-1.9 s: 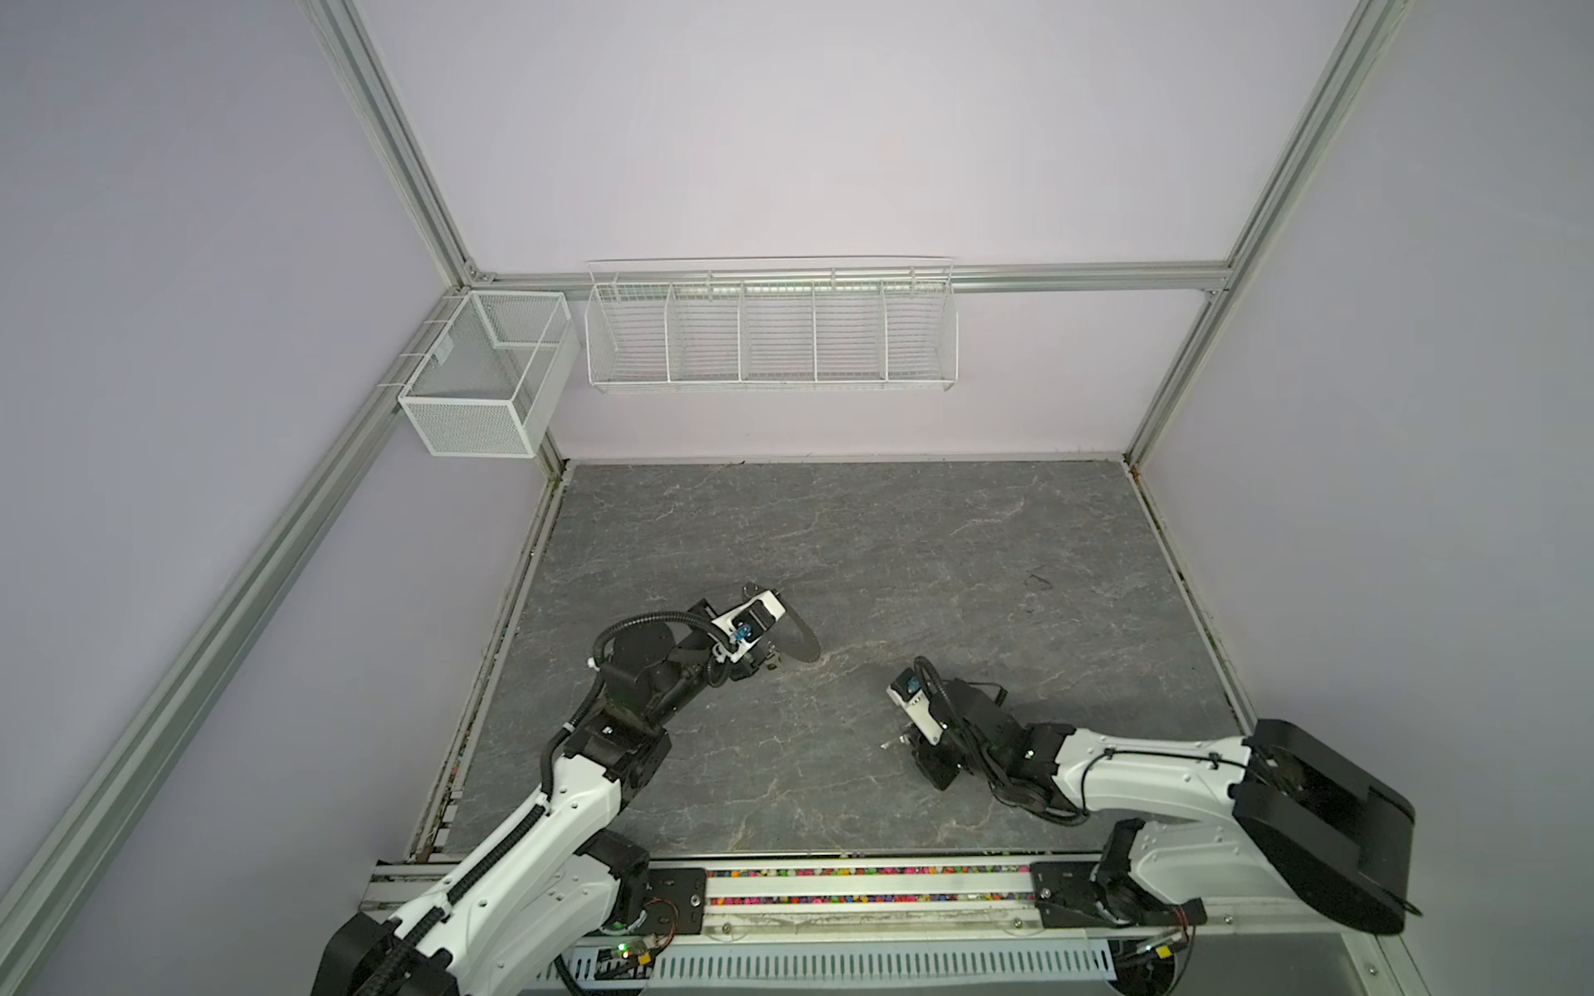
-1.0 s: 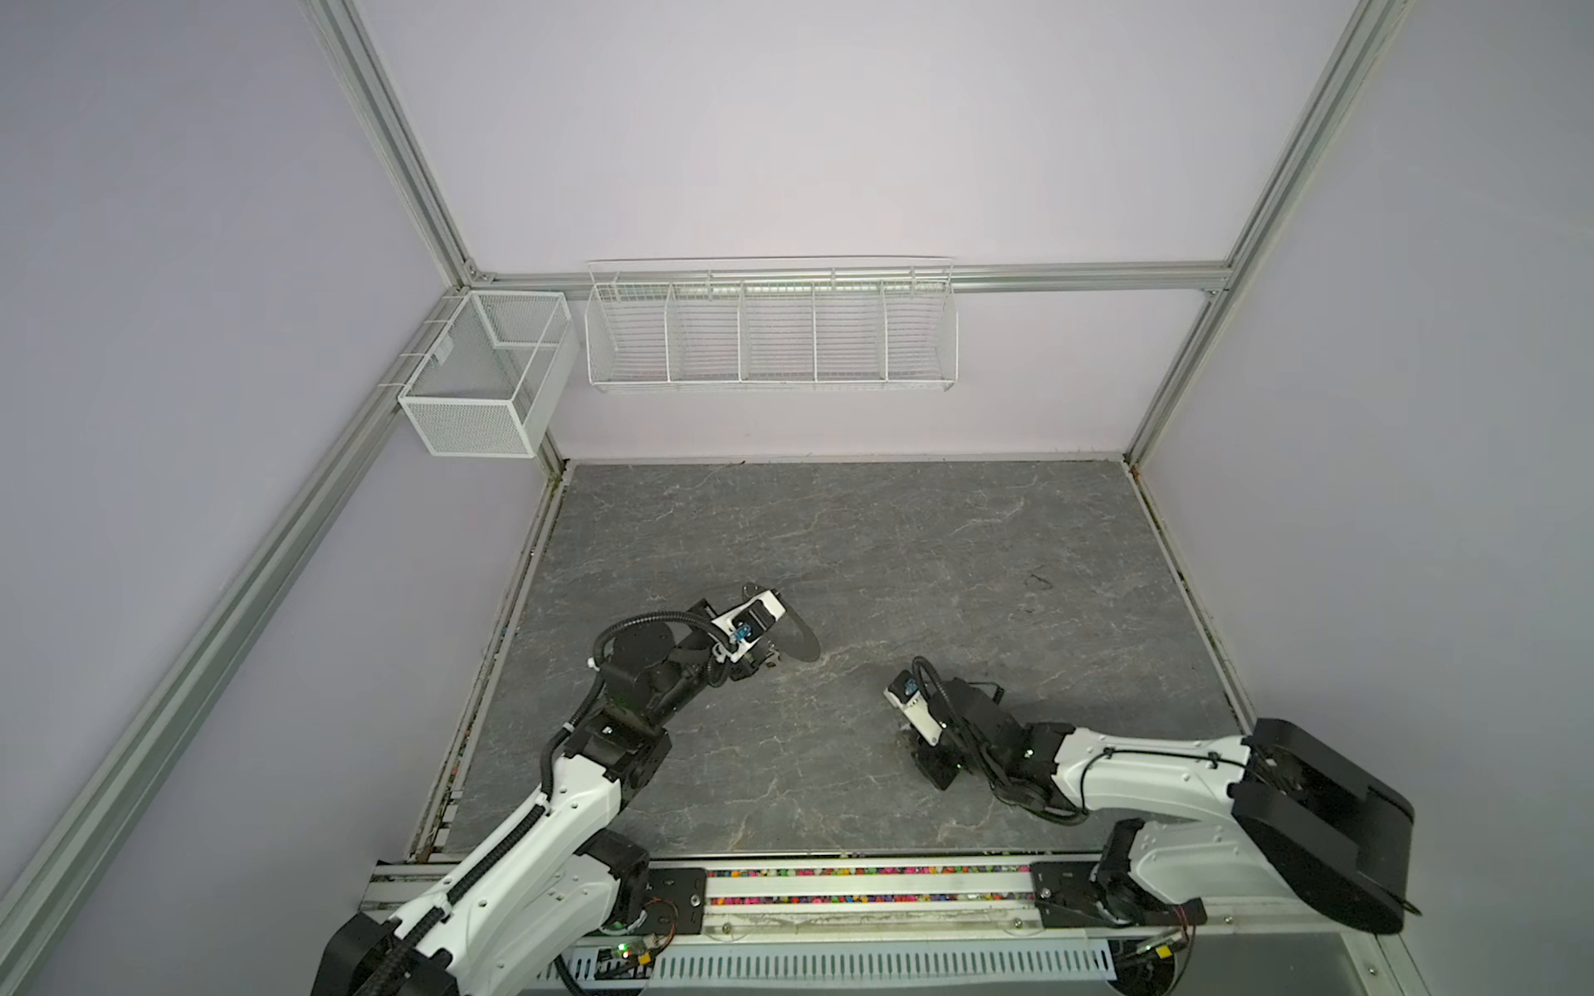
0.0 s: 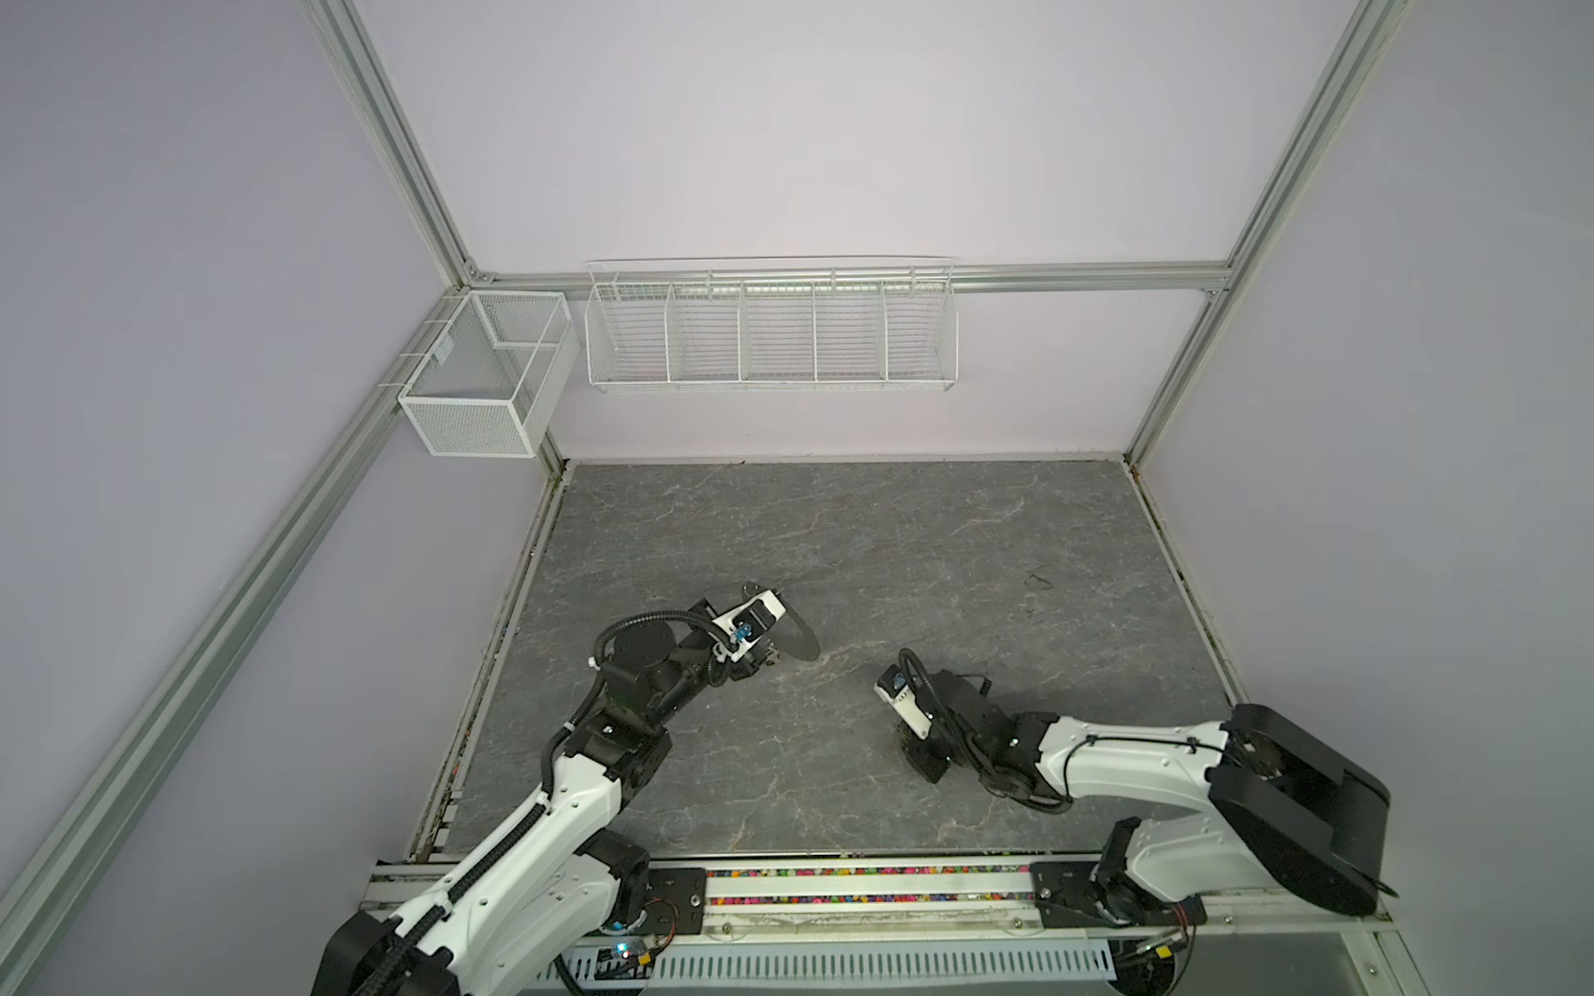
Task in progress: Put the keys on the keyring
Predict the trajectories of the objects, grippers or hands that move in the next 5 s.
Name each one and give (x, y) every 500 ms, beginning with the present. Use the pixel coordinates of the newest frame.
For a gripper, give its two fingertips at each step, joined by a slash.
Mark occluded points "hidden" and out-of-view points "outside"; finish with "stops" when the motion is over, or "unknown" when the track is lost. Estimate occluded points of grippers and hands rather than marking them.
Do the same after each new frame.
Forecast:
metal plate with keyrings: (787, 627) (803, 634) (844, 644) (873, 650) (886, 656) stops
key with pale tag: (902, 730) (890, 702) (911, 665) (912, 650) (902, 644) stops
robot's left gripper: (773, 592)/(775, 594) (790, 599)/(791, 601) (838, 610)/(839, 613) (872, 616)/(872, 618) (883, 620)/(883, 622) stops
robot's right gripper: (900, 728)/(902, 726) (894, 699)/(895, 697) (918, 651)/(919, 649) (918, 645)/(919, 643) (907, 640)/(908, 638) stops

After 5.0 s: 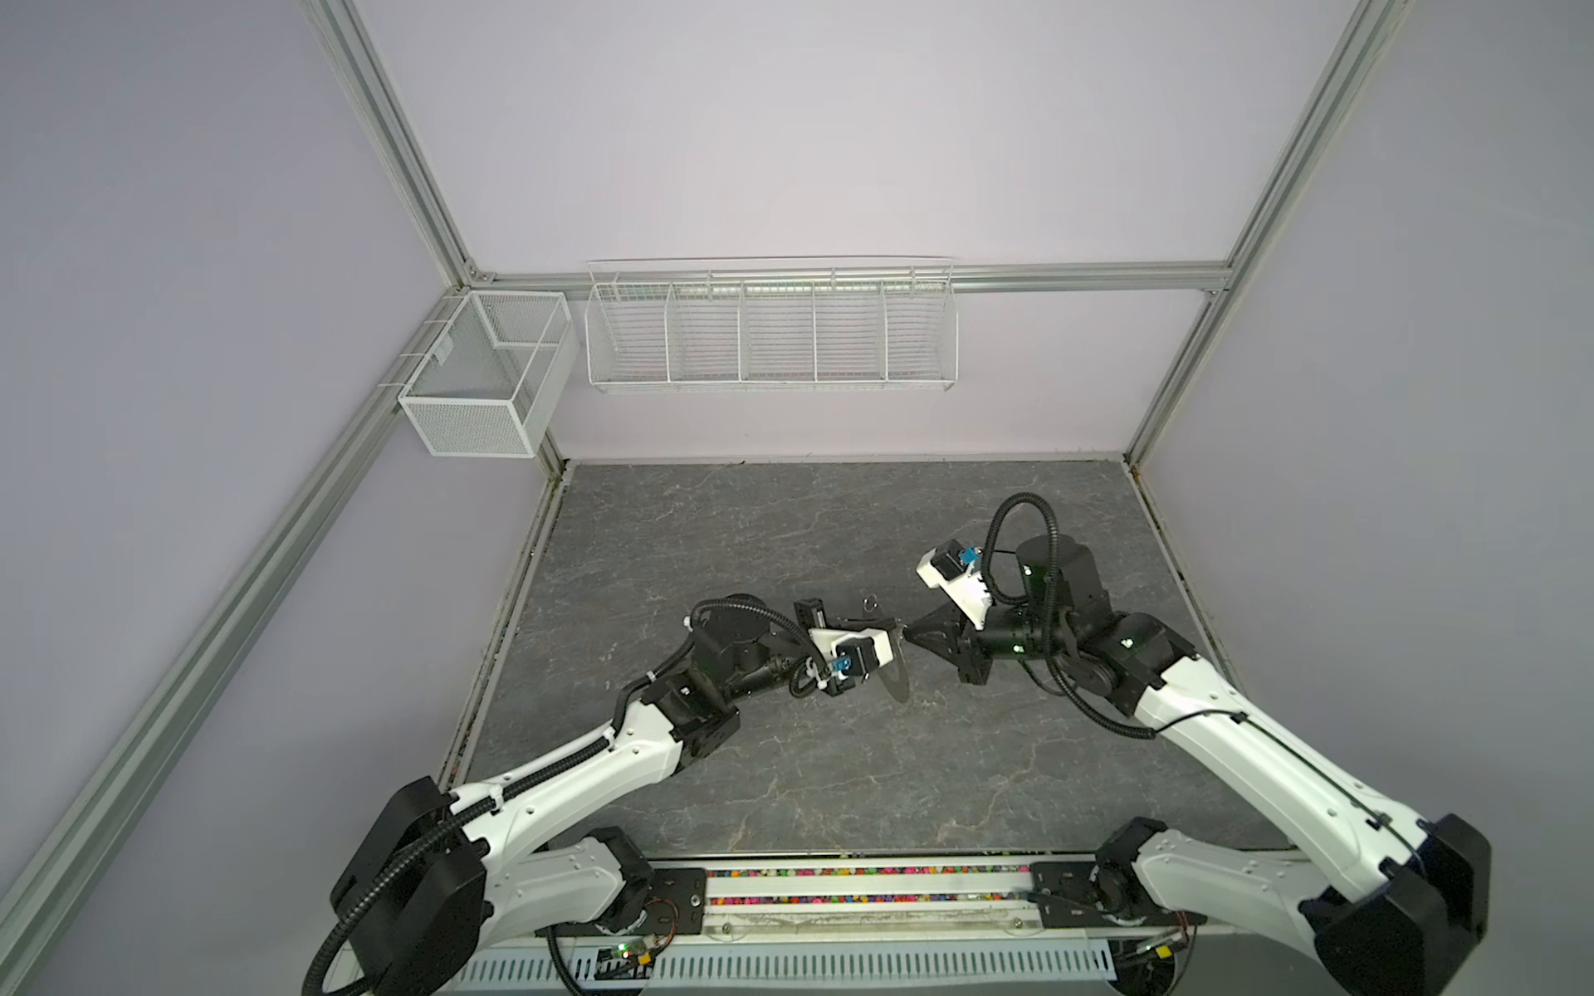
key with pale tag: (899, 637) (904, 632) (912, 640) (928, 671) (922, 694) stops
robot's right gripper: (904, 634)/(905, 632) (910, 627)/(910, 626) (918, 632)/(918, 631) (934, 658)/(935, 658) (939, 686)/(940, 685) (927, 677)/(932, 674) (935, 635)/(954, 620) (922, 643)/(927, 625) (907, 657)/(908, 638) (897, 646)/(897, 632) (895, 641)/(895, 639)

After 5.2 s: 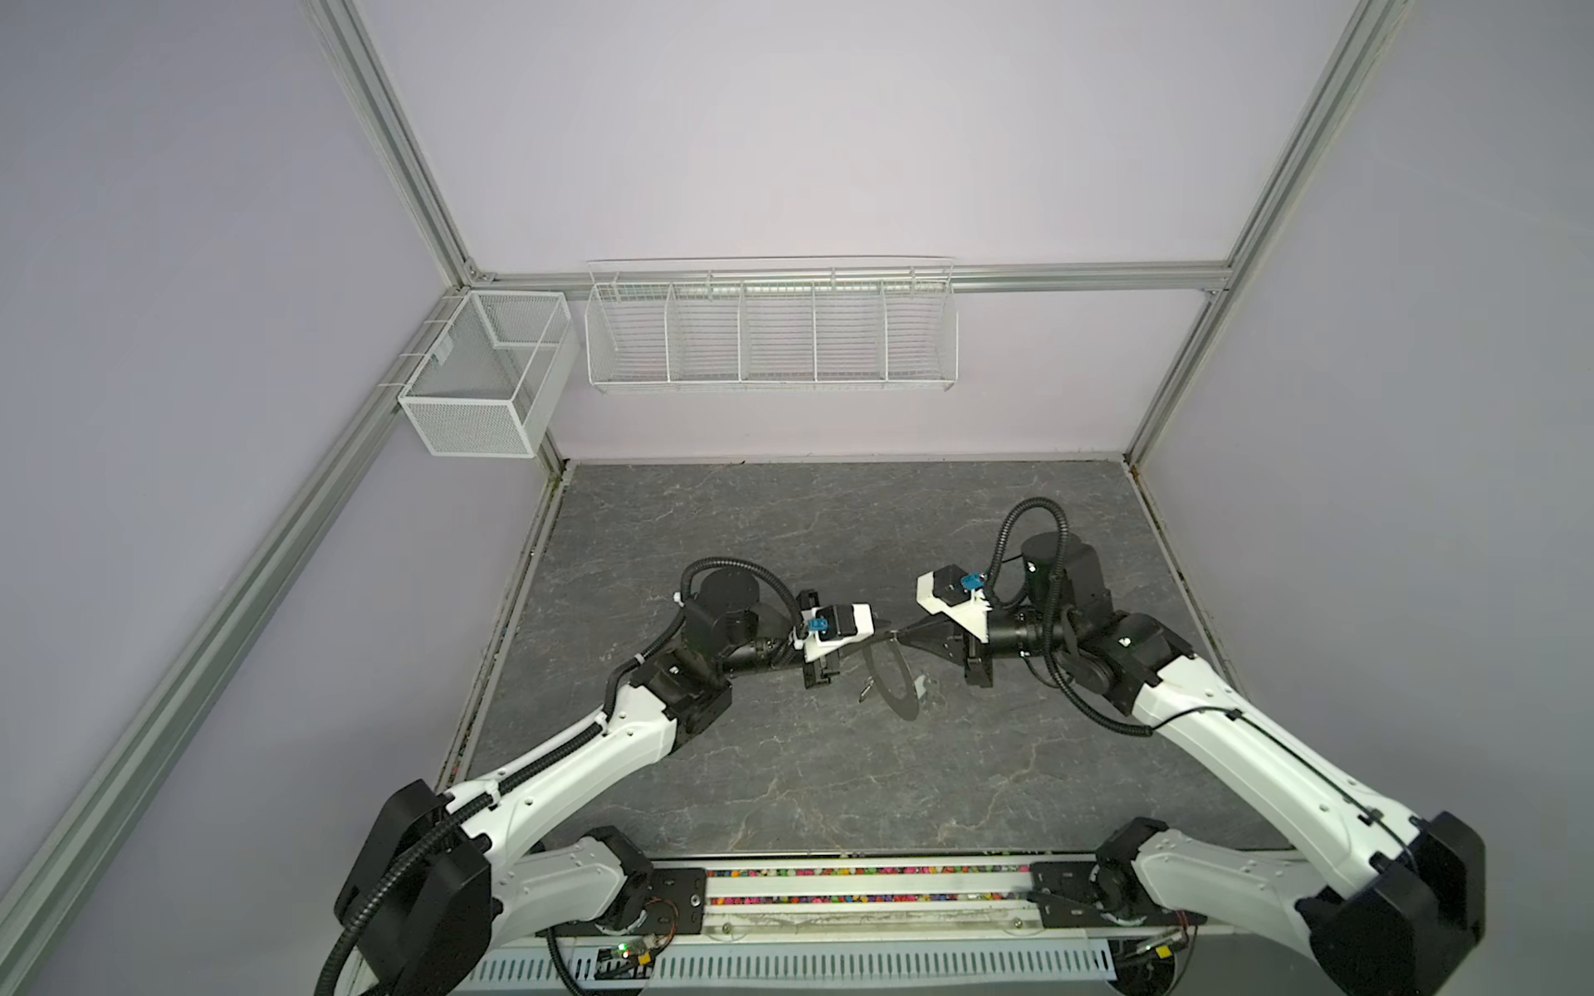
metal plate with keyrings: (889, 672) (909, 675) (904, 682) (897, 682) (884, 674) (872, 665) (865, 661) (866, 663) (867, 665) (854, 665) (852, 663)
robot's left gripper: (888, 624)/(890, 634) (887, 627)/(889, 646) (892, 636)/(894, 648) (897, 636)/(898, 645) (899, 636)/(900, 644) (895, 635)/(895, 638) (862, 630)/(863, 632) stops
robot's right gripper: (898, 639)/(898, 637) (910, 640)/(910, 638) (909, 644)/(909, 642) (908, 644)/(909, 642) (908, 643)/(908, 641) (909, 649)/(916, 618) (955, 672)/(975, 661) (934, 687)/(950, 679) (924, 678)/(934, 673) (924, 671)/(925, 670) (909, 674)/(910, 673)

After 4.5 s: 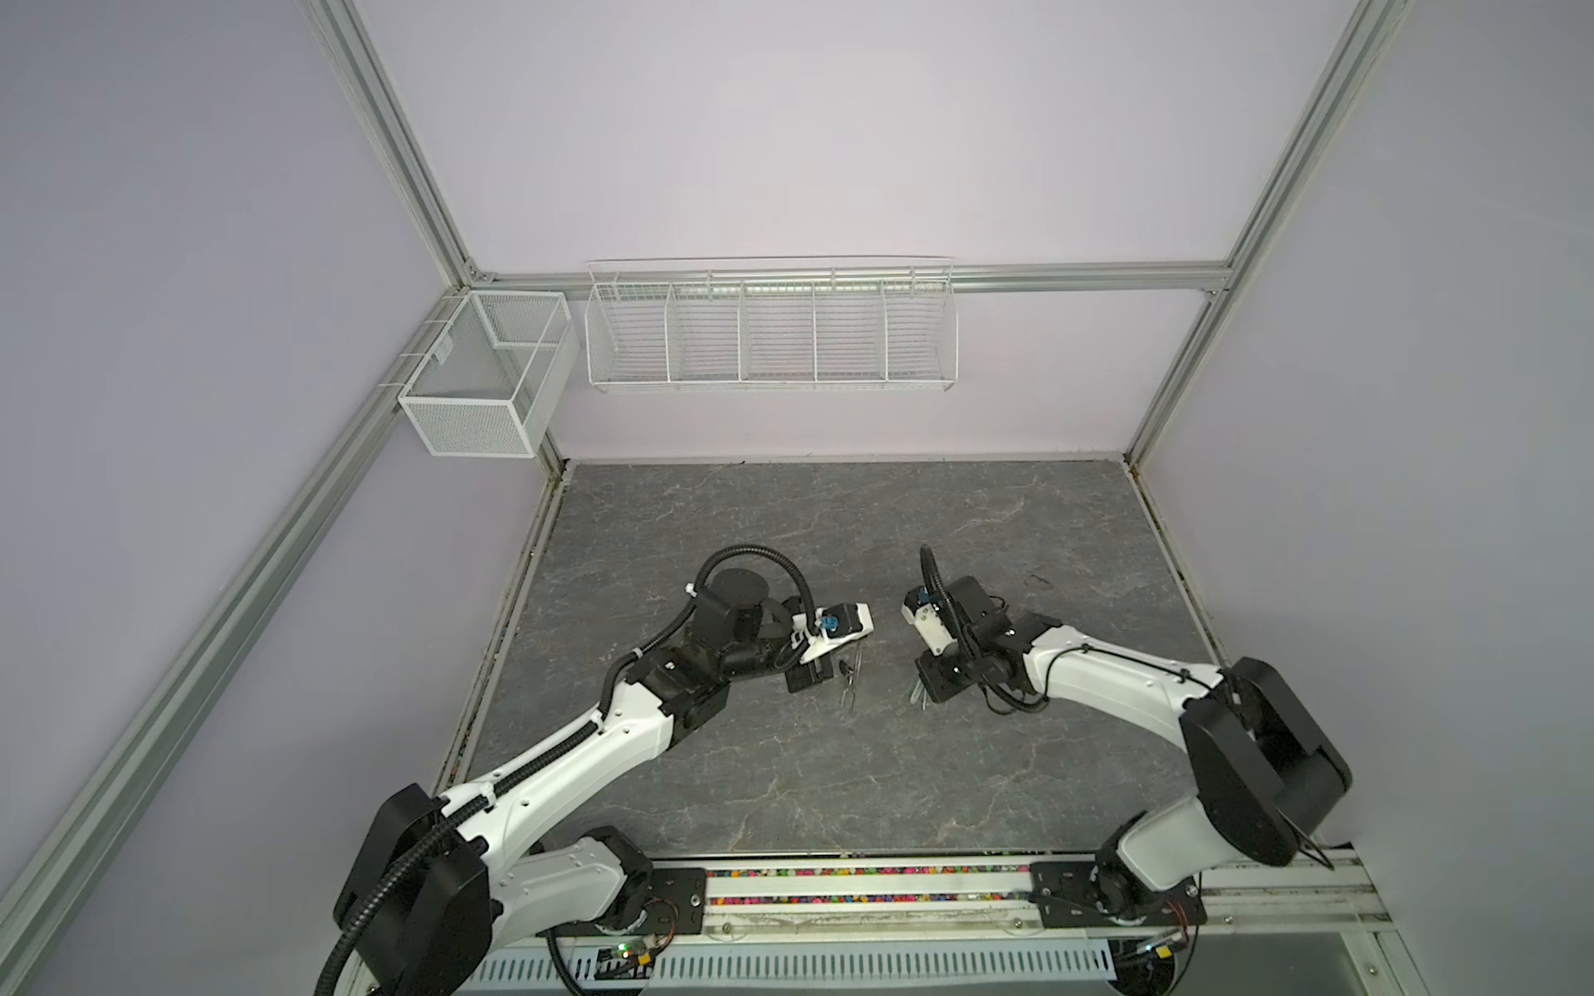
key with pale tag: (917, 690) (906, 684) (906, 700) (939, 729) (945, 741) (941, 746) stops
robot's right gripper: (924, 672)/(925, 671) (911, 673)/(911, 672) (911, 688)/(911, 687) (946, 720)/(946, 719) (956, 729)/(957, 728) (940, 727)/(948, 717) (949, 708)/(963, 696) (953, 731)/(965, 723) (944, 730)/(955, 724) stops

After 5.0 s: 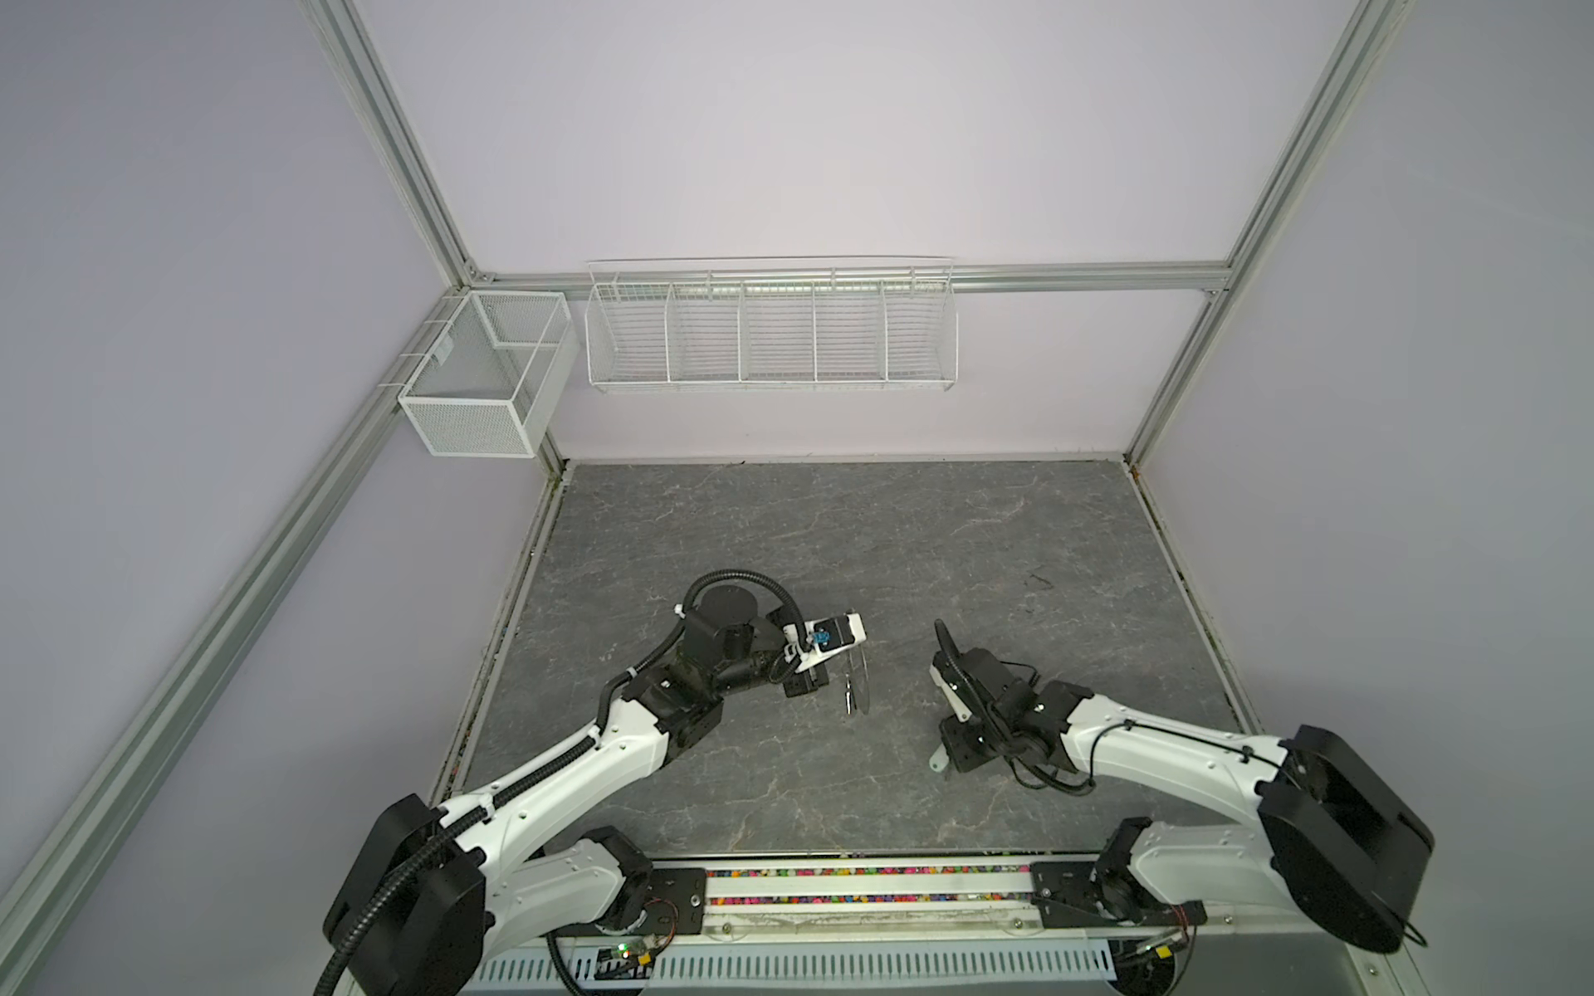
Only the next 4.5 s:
key with pale tag: (939, 757) (939, 757) (938, 758) (937, 759) (936, 759) (914, 752) stops
robot's left gripper: (857, 632)/(857, 634) (858, 631)/(858, 633) (859, 630)/(859, 633) (859, 630)/(860, 632) (859, 630)/(860, 633) (850, 624)/(851, 627) (829, 616)/(830, 618) stops
robot's right gripper: (944, 741)/(959, 732) (944, 734)/(958, 726) (954, 747)/(965, 742) (947, 746)/(957, 741) (948, 743)/(952, 741) (919, 730)/(920, 729) (895, 728)/(905, 717) stops

